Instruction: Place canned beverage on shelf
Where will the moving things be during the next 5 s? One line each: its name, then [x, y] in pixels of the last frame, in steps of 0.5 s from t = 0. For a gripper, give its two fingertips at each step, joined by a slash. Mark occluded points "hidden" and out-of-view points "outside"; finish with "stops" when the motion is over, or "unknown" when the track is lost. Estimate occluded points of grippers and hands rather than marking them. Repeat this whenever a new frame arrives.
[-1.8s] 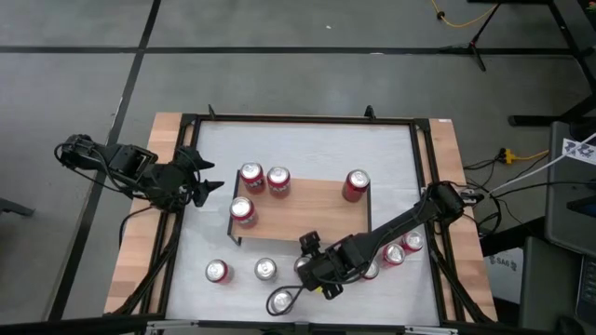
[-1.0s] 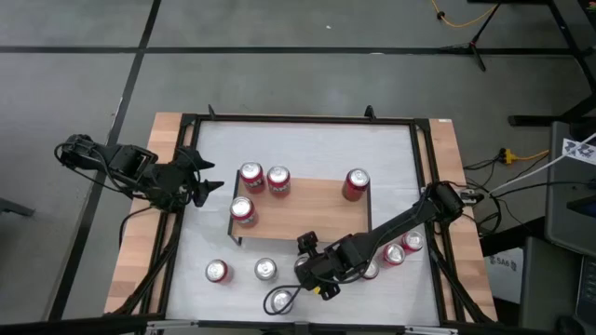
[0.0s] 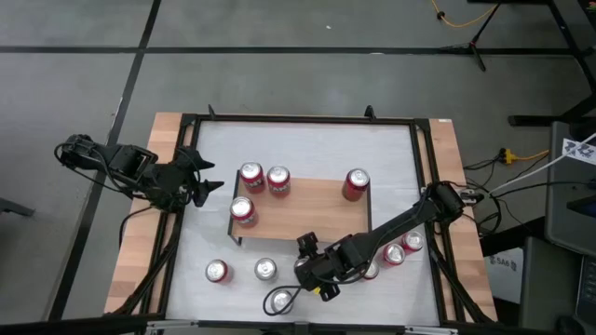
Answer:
red soda can: [304, 267] [306, 266] [315, 258] [326, 249] [337, 239] [344, 229] [350, 218] [355, 208] stops
robot's right gripper: [306, 277]/[299, 258] [307, 276]/[300, 257] [311, 275]/[305, 255] [314, 277]/[306, 254] [338, 252]/[334, 228] [358, 223]/[359, 200] [362, 220]/[364, 198] [358, 210]/[361, 190] [359, 213]/[362, 192] stops

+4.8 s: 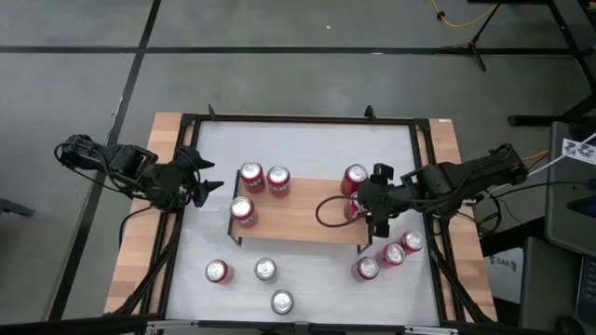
robot's right gripper: [359, 214]/[361, 194] [359, 219]/[362, 194] [360, 222]/[363, 195] [368, 219]/[371, 192] [381, 225]/[385, 200] [396, 258]/[400, 232] [383, 296]/[383, 268] [367, 298]/[371, 270] [367, 285]/[373, 258] [373, 282]/[371, 252] [373, 287]/[365, 259]

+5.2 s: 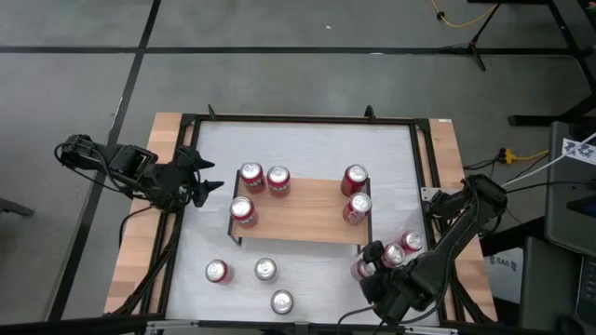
robot's right gripper: [372, 286]/[363, 261] [370, 282]/[360, 257] [374, 282]/[362, 257] [374, 280]/[362, 256] [371, 282]/[362, 263] [364, 282]/[364, 261] [357, 279]/[365, 261] [353, 284]/[361, 265] stops

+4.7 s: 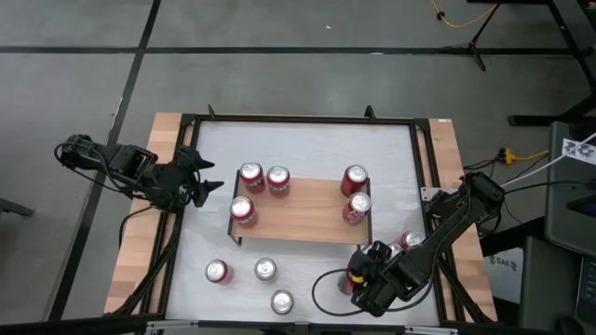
robot's right gripper: [352, 285]/[360, 266] [352, 285]/[360, 266] [351, 285]/[359, 266] [349, 283]/[357, 265] [349, 274]/[358, 256] [352, 272]/[361, 254] [354, 274]/[363, 256] [353, 277]/[363, 256] [353, 278]/[363, 255] [352, 282]/[360, 257] [356, 283]/[356, 256]

